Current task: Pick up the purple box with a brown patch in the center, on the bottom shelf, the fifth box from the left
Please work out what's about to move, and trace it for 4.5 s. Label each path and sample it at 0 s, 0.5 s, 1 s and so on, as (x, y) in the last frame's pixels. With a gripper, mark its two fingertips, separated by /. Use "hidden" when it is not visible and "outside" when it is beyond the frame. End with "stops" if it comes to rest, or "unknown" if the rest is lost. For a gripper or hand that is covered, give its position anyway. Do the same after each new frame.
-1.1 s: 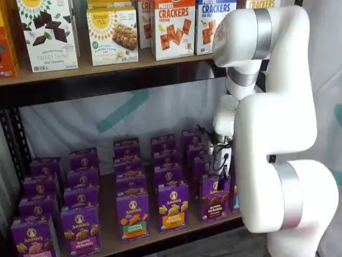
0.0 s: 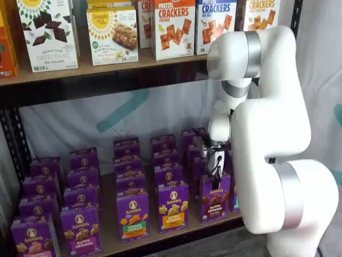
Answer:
robot gripper: (216, 189)/(212, 179) (215, 193)/(211, 183) (215, 195)/(211, 185) (214, 195)/(211, 186) (214, 194)/(211, 187) (214, 194)/(212, 188) (214, 194)/(212, 188) (214, 194)/(212, 189) stops

